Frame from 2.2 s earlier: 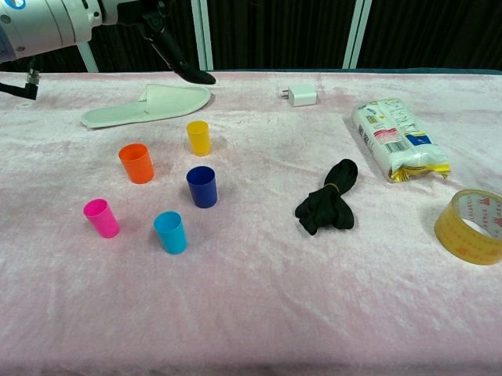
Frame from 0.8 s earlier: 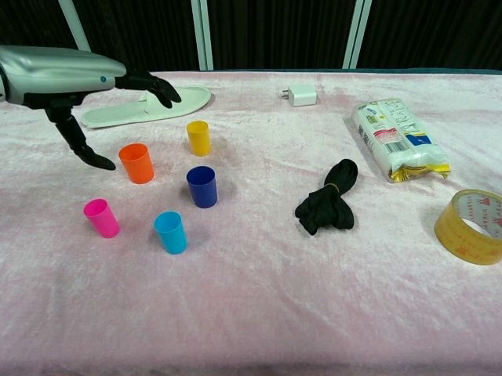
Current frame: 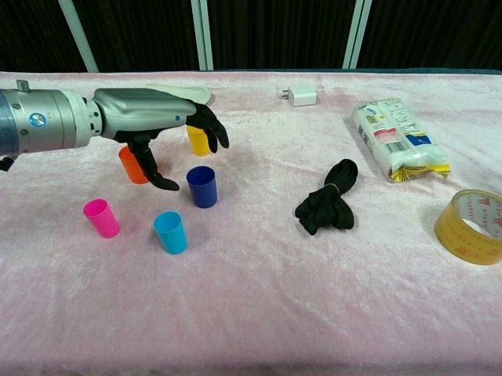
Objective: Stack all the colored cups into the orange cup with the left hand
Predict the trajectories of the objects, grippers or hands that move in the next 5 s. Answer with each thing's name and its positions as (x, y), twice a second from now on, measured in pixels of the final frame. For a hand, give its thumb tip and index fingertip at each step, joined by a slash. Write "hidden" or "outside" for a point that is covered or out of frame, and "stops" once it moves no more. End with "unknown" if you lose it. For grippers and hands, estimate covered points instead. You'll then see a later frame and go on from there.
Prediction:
dark blue cup: (202, 186) (203, 186) (190, 156) (134, 116) (123, 126) (130, 148) (136, 161) stops
yellow cup: (198, 138) (198, 138) (198, 138) (198, 138) (198, 138) (198, 138) (198, 138) (198, 138) (198, 138) (195, 134) (167, 117)
five-fingered robot hand: (178, 188)/(214, 151) (191, 193)/(212, 167) (182, 162)/(195, 138) (128, 120)/(134, 98) (117, 130)/(123, 109) (119, 141)/(137, 112) (132, 127)/(161, 87) (164, 119)/(187, 85) (182, 136)/(196, 111) (187, 139)/(194, 118) (159, 123)/(165, 101)

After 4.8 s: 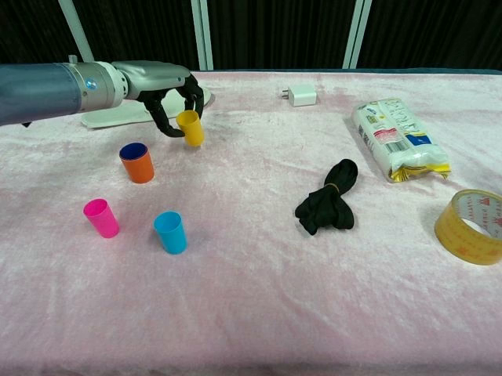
yellow cup: (191, 128) (131, 99) (129, 121) (133, 142) (136, 160) (136, 160) hidden hidden (136, 160) stops
light blue cup: (170, 233) (170, 233) (170, 233) (170, 233) (170, 233) (170, 233) (170, 232) (171, 231) (161, 174) (149, 136) (134, 128)
five-fingered robot hand: (184, 134)/(189, 113) (122, 106)/(129, 82) (120, 128)/(129, 105) (120, 147)/(142, 115) (120, 162)/(165, 115) (125, 186)/(178, 141) (132, 233)/(181, 196) (155, 233)/(179, 210) (151, 177)/(164, 156) (140, 139)/(149, 120) (126, 131)/(133, 111)

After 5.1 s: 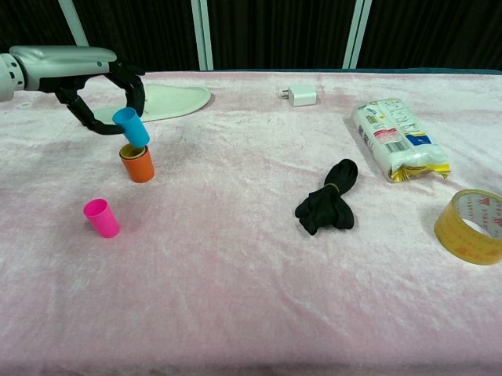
dark blue cup: (136, 161) (136, 162) (137, 161) (137, 161) (137, 161) (137, 161) (137, 161) (137, 161) (137, 161) (133, 161) (125, 159)
yellow cup: (136, 160) (135, 161) (137, 160) (137, 160) (137, 160) (137, 160) (137, 160) (137, 160) (137, 160) (133, 159) (125, 158)
light blue cup: (131, 128) (125, 143) (136, 158) (136, 158) (136, 158) (136, 158) (136, 158) (136, 158) (136, 158) (132, 158) (124, 156)
pink cup: (101, 218) (101, 218) (101, 218) (101, 218) (101, 218) (100, 212) (98, 174) (104, 125) (115, 130) (119, 137) (121, 147)
orange cup: (136, 163) (136, 163) (137, 162) (137, 162) (137, 162) (137, 162) (137, 162) (137, 162) (137, 162) (133, 162) (125, 160)
five-fingered robot hand: (123, 130)/(130, 110) (117, 145)/(125, 128) (86, 162)/(130, 112) (42, 197)/(84, 157) (71, 220)/(102, 192) (82, 213)/(98, 194) (82, 171)/(87, 156) (88, 122)/(91, 107) (101, 126)/(104, 113) (106, 134)/(111, 121) (89, 137)/(110, 108)

